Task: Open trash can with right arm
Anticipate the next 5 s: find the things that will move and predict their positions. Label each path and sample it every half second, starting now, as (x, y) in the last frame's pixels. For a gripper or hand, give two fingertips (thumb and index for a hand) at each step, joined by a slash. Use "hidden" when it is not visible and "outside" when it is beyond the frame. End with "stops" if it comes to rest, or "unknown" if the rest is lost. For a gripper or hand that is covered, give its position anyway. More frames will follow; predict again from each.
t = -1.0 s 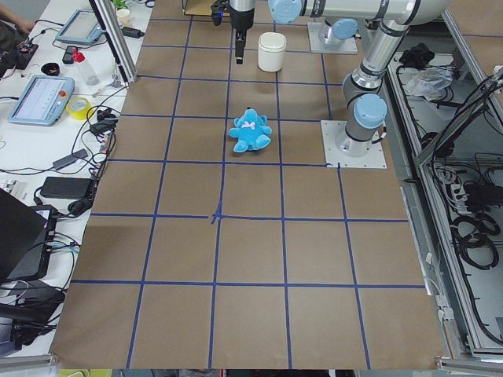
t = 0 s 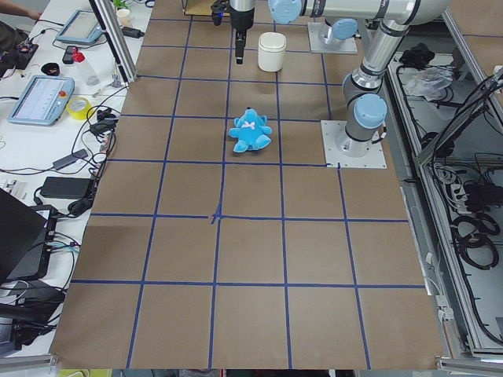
right gripper: outside outside outside outside outside outside outside outside (264, 14)/(264, 13) (268, 30)/(268, 29) (270, 39)/(270, 38)
human hand: (39, 19)/(43, 17) (34, 12)/(38, 11) (33, 17)/(34, 19) (33, 24)/(31, 29) (33, 27)/(29, 33) stops

